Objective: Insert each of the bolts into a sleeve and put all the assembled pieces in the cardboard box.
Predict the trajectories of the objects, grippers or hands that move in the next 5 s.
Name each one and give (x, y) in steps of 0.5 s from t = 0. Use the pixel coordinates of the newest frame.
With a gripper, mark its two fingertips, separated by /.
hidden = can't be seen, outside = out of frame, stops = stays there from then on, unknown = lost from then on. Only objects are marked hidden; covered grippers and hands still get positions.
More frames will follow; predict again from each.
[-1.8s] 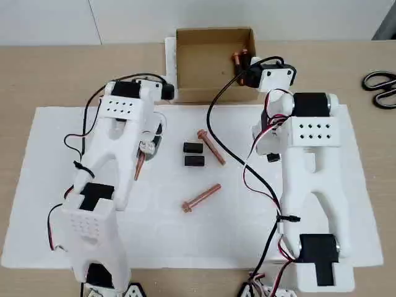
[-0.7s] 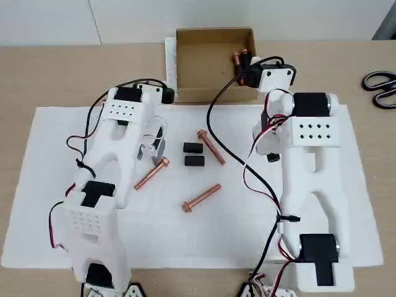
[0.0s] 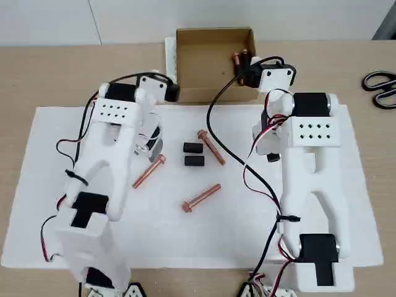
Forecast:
left gripper: (137, 157)/(153, 162) (140, 158)/(157, 163) (143, 158)/(160, 164) (145, 161)/(161, 168) (147, 164)/(160, 171) (149, 165)/(160, 171) stops

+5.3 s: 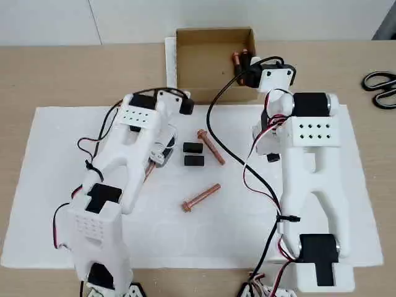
copper bolt: (150, 169) (142, 139) (118, 144) (117, 153) (110, 134) (122, 117) (131, 127) (161, 128) (182, 133) (192, 138) (196, 141)
black sleeve: (273, 155) (275, 144) hidden (296, 150) (284, 146) (241, 152) (230, 155) (222, 161) (209, 169) (207, 170) (206, 172)
left gripper: (150, 163)/(158, 167) (141, 131)/(150, 135) (116, 135)/(126, 137) (114, 143)/(124, 146) (101, 120)/(117, 121) (106, 101)/(124, 98) (114, 113)/(131, 108) (147, 113)/(164, 111) (171, 117)/(187, 117) (181, 122)/(197, 123) (187, 124)/(203, 125)
right gripper: (265, 153)/(281, 153) (267, 142)/(283, 142) (298, 126)/(318, 126) (288, 145)/(308, 143) (274, 144)/(294, 142) (232, 151)/(249, 146) (220, 154)/(238, 148) (212, 161)/(229, 154) (199, 170)/(216, 162) (197, 171)/(215, 164) (197, 173)/(213, 165)

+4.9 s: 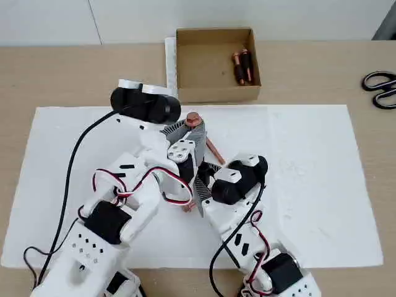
copper bolt: (196, 140) (200, 146) (201, 151) (203, 156) (204, 162) (204, 170) (204, 175) (202, 180) (224, 163) (245, 147) (259, 137)
black sleeve: (206, 171) (206, 173) (206, 173) hidden hidden hidden (204, 175) (202, 179) (224, 162) (245, 145) (259, 134)
left gripper: (186, 123)/(202, 124) (191, 130)/(207, 131) (192, 135)/(208, 137) (194, 142)/(210, 145) (197, 148)/(212, 153) (196, 156)/(212, 162) (187, 161)/(209, 179) (176, 167)/(204, 187) (135, 157)/(166, 167) (93, 146)/(127, 146) (69, 141)/(105, 135)
right gripper: (197, 173)/(213, 165) (197, 174)/(213, 165) (197, 174)/(213, 166) (198, 174)/(214, 166) (199, 174)/(215, 166) (198, 174)/(214, 166) (196, 177)/(212, 168) (194, 180)/(209, 171) (215, 161)/(232, 155) (236, 142)/(255, 138) (242, 112)/(261, 109)

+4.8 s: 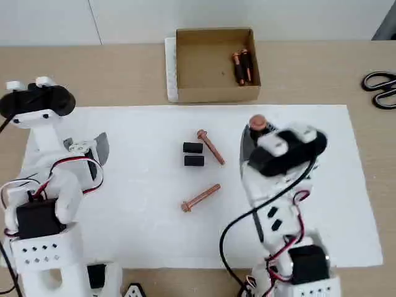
copper bolt: (259, 137) hidden hidden hidden (230, 72) hidden hidden (230, 72) stops
black sleeve: (259, 134) hidden hidden hidden (230, 74) hidden hidden hidden (230, 74) stops
left gripper: (68, 140)/(104, 134) (70, 143)/(106, 137) (71, 145)/(107, 139) (71, 145)/(108, 139) (71, 145)/(108, 139) (54, 150)/(89, 139) (35, 168)/(63, 157) (26, 181)/(51, 171) (28, 183)/(54, 175) stops
right gripper: (248, 131)/(269, 127) (233, 83)/(250, 81) (223, 67)/(237, 66) (221, 70)/(238, 68) (222, 46)/(242, 44) (208, 66)/(228, 63) (200, 98)/(221, 94) (194, 130)/(213, 124) (187, 155)/(205, 148) (185, 166)/(201, 154) (187, 171)/(199, 155)

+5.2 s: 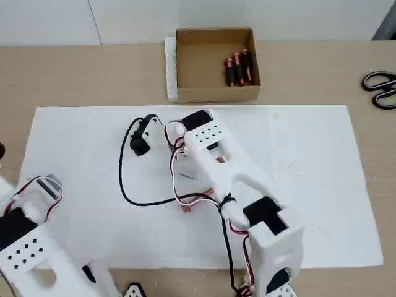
black sleeve: hidden hidden hidden (200, 148) (219, 139) (241, 154) (250, 160) stops
left gripper: (30, 184)/(56, 176) (30, 184)/(56, 176) (30, 184)/(56, 176) (32, 183)/(58, 174) (43, 176)/(71, 169) (65, 164)/(94, 160) (74, 159)/(103, 156) stops
right gripper: (187, 172)/(199, 155) (187, 167)/(196, 154) (188, 165)/(196, 153) (194, 153)/(204, 143) (212, 141)/(225, 135) (234, 154)/(248, 151) (243, 160)/(257, 158) stops

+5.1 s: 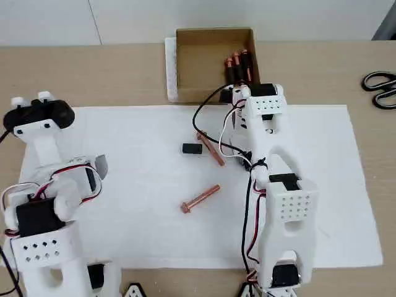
black sleeve: (248, 160) (251, 152) (271, 141) (300, 143) (304, 144) stops
copper bolt: (201, 198) (199, 199) (199, 199) (199, 199) (196, 196) (193, 193) (192, 193) (191, 192) (190, 191) (190, 191) hidden
white paper sheet: (179, 184) (178, 185) (178, 185) (178, 185) (175, 182) (173, 179) stops
left gripper: (74, 159)/(103, 156) (85, 157)/(113, 155) (130, 166)/(153, 171) (179, 191)/(193, 202) (187, 194)/(195, 205) (191, 189)/(197, 200) (193, 187)/(199, 197) (191, 187)/(197, 197) (190, 186)/(196, 197) (188, 181)/(193, 191) (186, 172)/(189, 181)
right gripper: (241, 160)/(255, 158) (243, 151)/(258, 149) (263, 139)/(279, 138) (293, 139)/(308, 141) (297, 140)/(312, 142) stops

